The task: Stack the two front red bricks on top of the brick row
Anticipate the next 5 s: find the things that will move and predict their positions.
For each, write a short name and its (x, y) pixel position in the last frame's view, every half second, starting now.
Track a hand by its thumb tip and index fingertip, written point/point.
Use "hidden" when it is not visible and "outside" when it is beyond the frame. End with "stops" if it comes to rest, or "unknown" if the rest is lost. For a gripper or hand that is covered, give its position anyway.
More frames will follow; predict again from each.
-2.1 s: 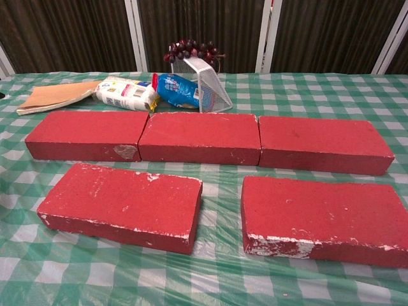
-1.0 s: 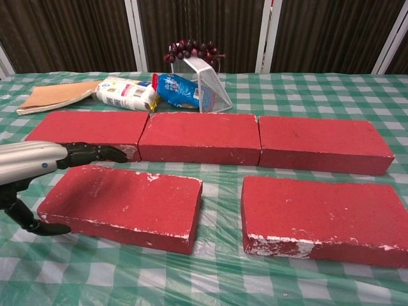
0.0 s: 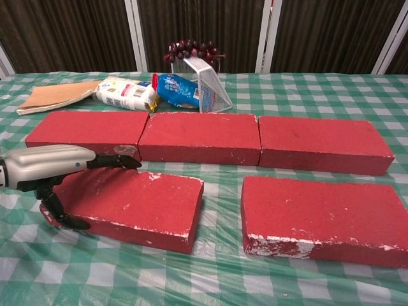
red brick with chipped edges: (124, 206) (127, 180) (132, 115) (146, 105) (150, 113) (150, 115) (149, 117) (148, 117) stops
left robot hand: (91, 226)/(142, 166) (92, 203)/(142, 137) (106, 136)/(140, 79) (125, 122)/(154, 73) (130, 128)/(159, 81) (130, 130)/(160, 84) (129, 132)/(159, 86) (128, 133)/(158, 89) (127, 134)/(157, 90) (125, 138)/(157, 92) (109, 125)/(141, 70)

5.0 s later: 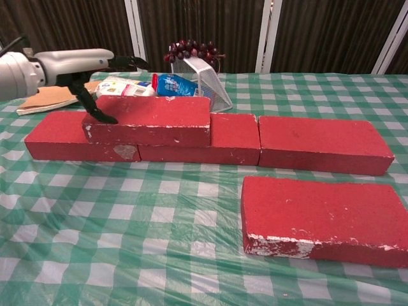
red brick with large white patch: (330, 221) (330, 221) (330, 221) (332, 220) (334, 173) (319, 117) (299, 102) (292, 117) (286, 120) (284, 122) (284, 124)
left robot hand: (118, 122)/(150, 68) (18, 159)/(45, 94) (0, 172)/(14, 109) (0, 172)/(13, 108) (0, 172)/(11, 108) (0, 175)/(13, 111) (0, 179)/(15, 115) (0, 180)/(16, 116) (0, 182)/(18, 119) stops
right robot hand: outside (391, 210)/(365, 137) (351, 254)/(317, 174) (342, 251)/(311, 179) (345, 199)/(318, 133) (326, 137)/(310, 82) (302, 117)/(291, 72) (296, 130)/(281, 90) (290, 133)/(275, 93) (288, 134)/(273, 91) (296, 135)/(279, 85)

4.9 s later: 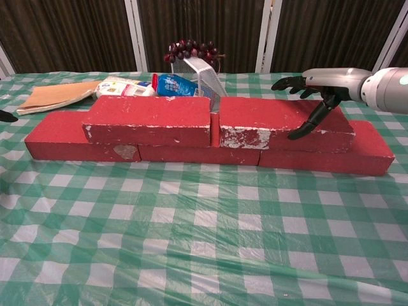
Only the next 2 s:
red brick with large white patch: (284, 124) (284, 124) (284, 124) (284, 124) (273, 124)
right robot hand: (288, 137)/(271, 89) (349, 120)/(328, 60) (390, 149)/(368, 87) (363, 158)/(343, 98) (350, 159)/(330, 100)

